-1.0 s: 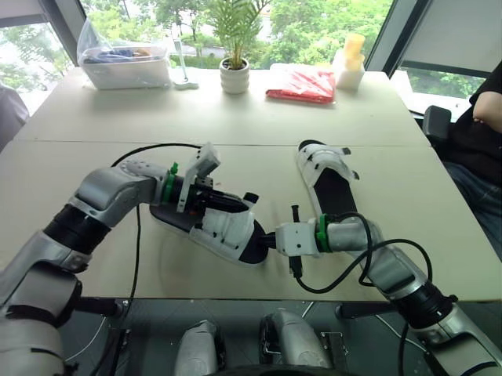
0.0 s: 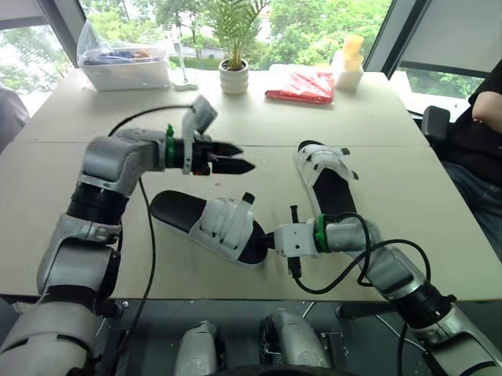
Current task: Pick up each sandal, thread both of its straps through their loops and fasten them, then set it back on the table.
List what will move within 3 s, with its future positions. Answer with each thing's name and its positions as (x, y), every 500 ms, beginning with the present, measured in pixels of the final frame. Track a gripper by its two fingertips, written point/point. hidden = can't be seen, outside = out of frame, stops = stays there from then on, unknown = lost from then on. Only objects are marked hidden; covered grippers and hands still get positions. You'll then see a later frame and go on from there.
black and white sandal: (212, 226) (212, 226) (212, 226) (220, 224) (219, 210) (204, 179) (190, 147)
left gripper: (256, 167)/(244, 151) (237, 224)/(233, 226) (252, 204)/(248, 204) (219, 209)/(216, 193) (202, 197)/(198, 178) (207, 162)/(202, 157) (212, 127)/(206, 136)
right gripper: (256, 240)/(258, 243) (256, 240)/(258, 243) (256, 240)/(258, 243) (280, 269)/(281, 236) (296, 272)/(301, 222) (301, 237)/(317, 194) (306, 201)/(333, 167)

